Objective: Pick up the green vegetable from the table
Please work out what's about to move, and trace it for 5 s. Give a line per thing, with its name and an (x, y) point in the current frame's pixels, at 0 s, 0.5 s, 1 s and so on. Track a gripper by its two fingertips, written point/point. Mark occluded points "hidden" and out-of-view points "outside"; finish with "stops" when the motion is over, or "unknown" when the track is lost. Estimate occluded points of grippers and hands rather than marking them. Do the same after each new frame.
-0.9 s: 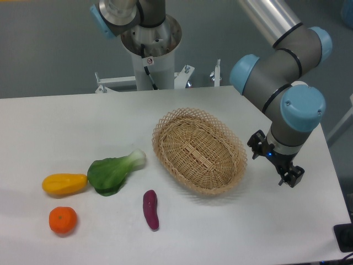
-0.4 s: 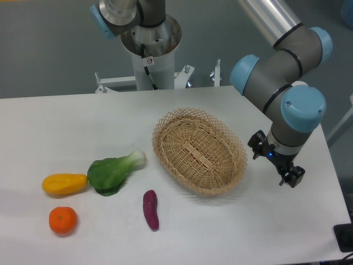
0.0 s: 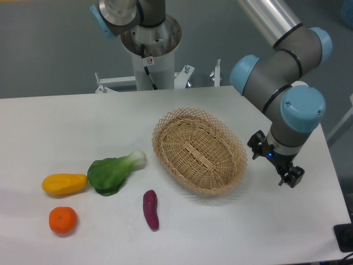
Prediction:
green bok choy: (114, 173) (114, 173) (114, 173) (114, 173) (114, 173) (114, 173) (114, 173) (114, 173) (113, 173) (115, 173) (136, 187)
gripper: (281, 182)/(256, 158) (275, 184)/(249, 162) (231, 198)/(204, 177) (171, 184)/(148, 162) (149, 176)/(126, 157) (138, 171)/(117, 151) (135, 168)/(115, 148) (132, 171)/(113, 151) (129, 170)/(118, 159) (127, 166)/(121, 161) (142, 181)/(135, 175)

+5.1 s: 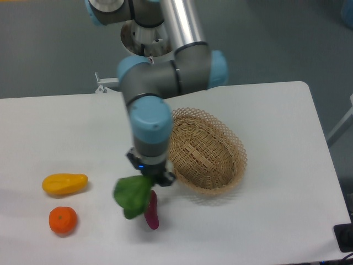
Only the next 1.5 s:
green bok choy: (140, 190) (204, 189) (247, 186) (255, 185)
gripper: (153, 183)/(145, 178) (216, 182)/(208, 177) (260, 178)/(251, 173) (271, 177)/(262, 171)

